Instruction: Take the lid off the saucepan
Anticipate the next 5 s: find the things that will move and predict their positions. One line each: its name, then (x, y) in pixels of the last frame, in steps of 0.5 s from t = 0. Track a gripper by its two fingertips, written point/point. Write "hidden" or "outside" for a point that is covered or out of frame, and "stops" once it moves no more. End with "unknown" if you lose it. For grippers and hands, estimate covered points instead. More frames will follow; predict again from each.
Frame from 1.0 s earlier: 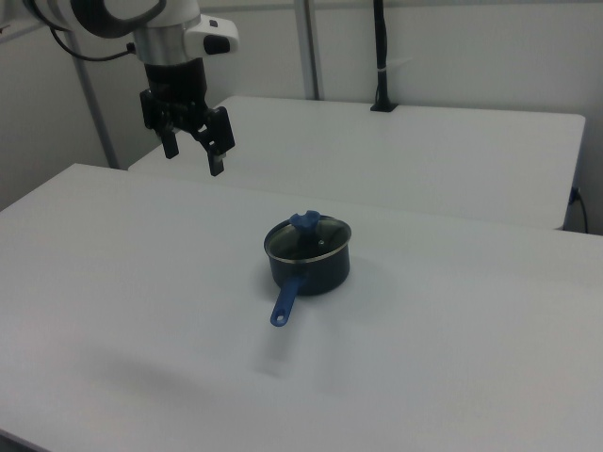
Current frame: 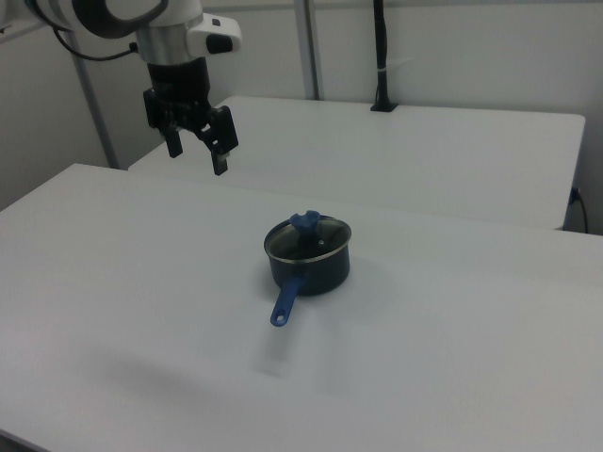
glass lid with blue knob: (307, 236) (307, 236) (307, 236) (307, 235) (307, 234) (298, 220) (290, 207) (245, 250) (199, 295) (173, 327) (179, 336)
gripper: (221, 173)/(180, 157) (269, 178)/(232, 163) (311, 209)/(288, 189) (315, 233)/(297, 211) (313, 244)/(299, 223) (320, 231)/(311, 218) (299, 205)/(285, 196) (239, 229)/(216, 227) (192, 291)/(168, 289) (186, 330)/(164, 327) (196, 324)/(165, 318)

